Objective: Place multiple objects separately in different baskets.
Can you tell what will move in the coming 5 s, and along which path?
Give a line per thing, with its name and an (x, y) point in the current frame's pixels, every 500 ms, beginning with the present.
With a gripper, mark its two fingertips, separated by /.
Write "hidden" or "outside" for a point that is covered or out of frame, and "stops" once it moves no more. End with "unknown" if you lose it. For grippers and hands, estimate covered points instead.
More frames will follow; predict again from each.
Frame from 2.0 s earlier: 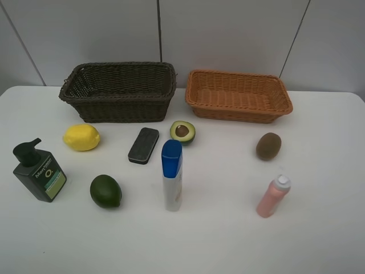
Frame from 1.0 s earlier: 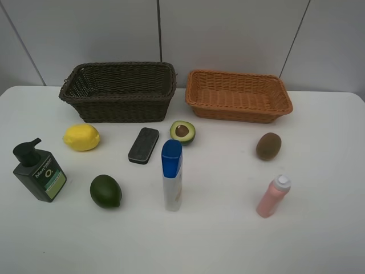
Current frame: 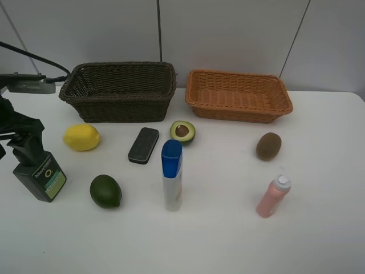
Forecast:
dark green pump bottle: (39, 172) (39, 172) (39, 172) (40, 175) (38, 166) (48, 128) (71, 74) (87, 76) (96, 81) stops
left gripper: (0, 159)/(38, 163) (27, 166)/(61, 165) (29, 170)/(64, 170) (33, 174)/(60, 176) (32, 163)/(50, 168) (41, 127)/(58, 132) (65, 82)/(77, 88) (64, 67)/(88, 69) (58, 58)/(90, 55) (89, 77)/(122, 72) (90, 140)/(126, 145)

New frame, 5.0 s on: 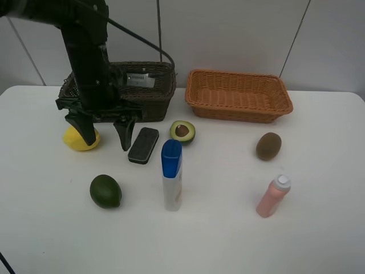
dark green lime: (106, 191) (106, 191) (106, 191) (105, 192) (123, 152) (183, 58) (209, 76) (206, 85) (203, 92) stops
left gripper: (90, 145)/(126, 151) (68, 208)/(109, 211) (83, 200)/(121, 197) (87, 200)/(122, 198) (107, 159)/(139, 156) (172, 61)/(196, 56) (195, 62)/(217, 63) (169, 48)/(200, 48) (145, 52)/(182, 51) (124, 113)/(160, 112) (117, 147)/(149, 147)

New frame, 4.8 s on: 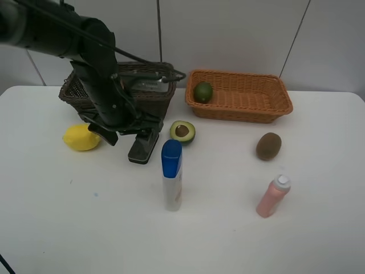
flat black eraser: (144, 146) (144, 146) (143, 146) (140, 109) (131, 67) (141, 77) (153, 91) stops
left gripper: (113, 145)/(148, 144) (122, 148)/(150, 149) (128, 151)/(152, 154) (127, 113)/(150, 116) (120, 72)/(142, 72) (110, 62)/(138, 63) (89, 74)/(122, 78) (70, 98)/(99, 112) (73, 122)/(78, 142) (76, 127)/(78, 147) (78, 129)/(82, 151)

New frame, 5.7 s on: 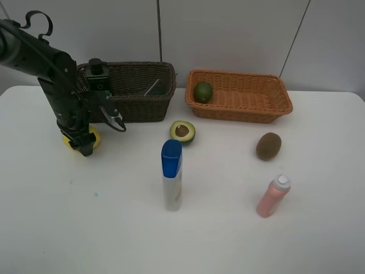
yellow lemon: (82, 138) (90, 131) (110, 106) (168, 24) (223, 49) (246, 83) (261, 87) stops
left gripper: (79, 131)/(87, 156) (86, 126)/(98, 148) (104, 102)/(123, 119) (159, 19)/(186, 28) (218, 45)/(234, 53) (232, 65)/(247, 69) (189, 58)/(208, 60) (93, 63)/(123, 63) (17, 71)/(59, 71) outside outside

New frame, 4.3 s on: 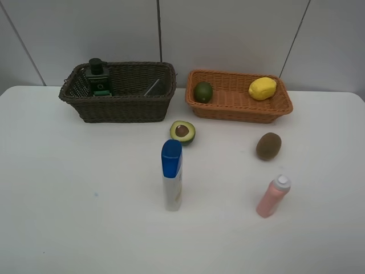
brown kiwi: (269, 146) (269, 146) (269, 146) (269, 146) (269, 146) (269, 146) (269, 146) (269, 146) (269, 146) (271, 148) (275, 117)
right gripper: outside outside outside outside outside (355, 145)/(364, 150) (306, 138)/(332, 143) (261, 133)/(300, 137) (253, 140)/(288, 143) (255, 150)/(285, 151) (259, 120)/(286, 121)

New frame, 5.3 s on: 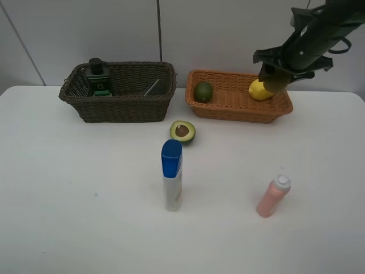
brown kiwi: (277, 81) (254, 91) (236, 96) (224, 95) hidden hidden hidden hidden hidden hidden (221, 94)
avocado half with pit: (182, 132) (182, 132) (182, 132) (182, 132) (182, 132) (183, 132) (185, 131) (189, 129) (198, 120) (220, 98) (238, 79)
right gripper: (260, 81)/(289, 83) (253, 84)/(286, 86) (227, 98)/(263, 96) (172, 127)/(208, 117) (166, 130)/(200, 119) (169, 132)/(200, 123) (176, 134)/(205, 128) (176, 137)/(203, 132) (187, 127)/(211, 123) (207, 104)/(232, 101) (224, 85)/(250, 82)

